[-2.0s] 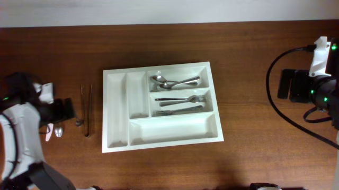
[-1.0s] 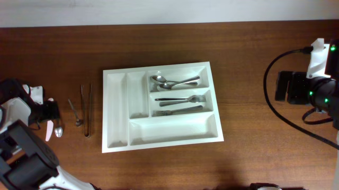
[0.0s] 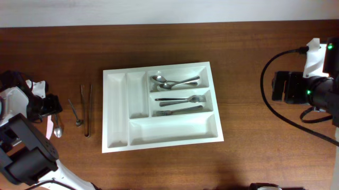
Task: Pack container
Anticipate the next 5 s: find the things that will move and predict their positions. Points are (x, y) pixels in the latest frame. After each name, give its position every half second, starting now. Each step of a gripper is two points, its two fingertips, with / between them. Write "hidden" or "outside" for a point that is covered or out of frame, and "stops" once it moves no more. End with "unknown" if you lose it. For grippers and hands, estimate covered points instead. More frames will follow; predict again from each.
small metal teaspoon: (57, 125) (57, 125) (57, 125) (57, 123) (59, 108) (91, 100) (123, 91) (136, 91) (139, 96) (141, 99) (141, 99)
robot's left gripper: (47, 115)/(63, 110) (50, 118)/(63, 113) (53, 120)/(63, 115) (58, 118)/(59, 118) (62, 100)/(62, 100) (118, 75)/(118, 75) (142, 75)/(142, 75) (138, 81)/(138, 81) (123, 80)/(131, 80) (56, 82)/(67, 79) (69, 111)/(77, 107)

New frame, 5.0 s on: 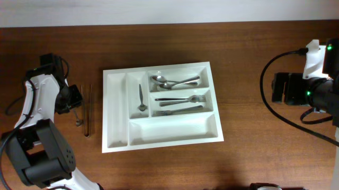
small metal teaspoon: (75, 113) (75, 113) (75, 113) (75, 119) (75, 119) (74, 120) (73, 122) (73, 122) hidden hidden hidden
robot's left gripper: (69, 111)/(77, 107) (74, 122)/(82, 118) (69, 127)/(77, 122) (73, 131)/(81, 126) (74, 130)/(81, 124) (79, 126)/(79, 126) (74, 121)/(74, 121) (70, 132)/(73, 131) (73, 130)/(77, 129) (76, 132)/(82, 132) (83, 130)/(90, 131)

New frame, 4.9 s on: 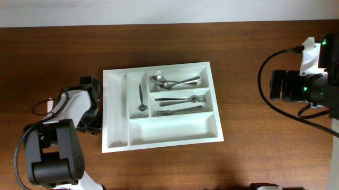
robot's left gripper: (82, 131)/(88, 132) (81, 127)/(89, 128) (80, 123)/(87, 125) (81, 125)/(85, 126) (78, 127)/(78, 127) (97, 85)/(97, 85) (147, 91)/(147, 91) (149, 97)/(149, 97) (143, 97)/(143, 97) (142, 95)/(142, 95) (145, 99)/(145, 99)

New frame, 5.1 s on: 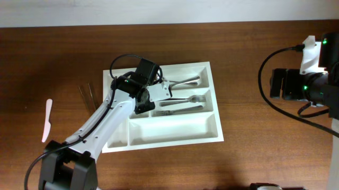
pale pink plastic knife: (47, 121) (47, 121) (47, 121) (47, 121) hidden (47, 121) (47, 121) (47, 121) (49, 120) (84, 105) (118, 90)
robot's left gripper: (144, 99)/(144, 99) (138, 97)/(138, 98) (139, 101)/(139, 103) (126, 79)/(135, 90) (61, 86)/(86, 85) (39, 114)/(65, 107) (37, 120)/(58, 116) (44, 120)/(57, 118) (51, 119)/(52, 119) (62, 90)/(64, 90) (120, 86)/(122, 86)

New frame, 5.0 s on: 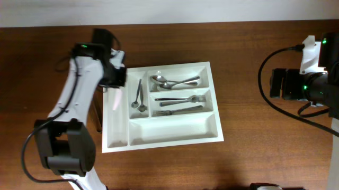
pale pink plastic knife: (118, 90) (123, 103) (151, 118) (163, 131) stops
metal tongs: (92, 108) (92, 108) (92, 108) (92, 108) (92, 108) (92, 108) (92, 108) (92, 108) (91, 109) (88, 110) (91, 89)
robot's left gripper: (120, 86)/(122, 86) (123, 99)/(125, 99) (155, 112)/(156, 114) (162, 126)/(163, 131) (111, 84)/(132, 104) (65, 99)/(87, 90) (76, 118)/(92, 106) (81, 117)/(96, 106) (83, 117)/(96, 109) (87, 117)/(88, 117) (81, 84)/(83, 83)

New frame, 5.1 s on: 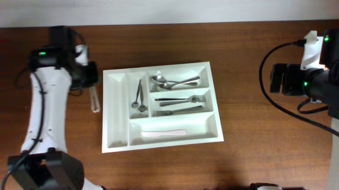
metal tongs: (92, 85) (102, 94) (113, 103) (115, 105) (121, 107) stops
robot's left gripper: (92, 82)/(94, 82) (110, 92)/(112, 93) (113, 103)/(115, 103) (111, 106)/(120, 106) (104, 92)/(123, 91) (83, 62)/(108, 61) (60, 65)/(95, 61) stops

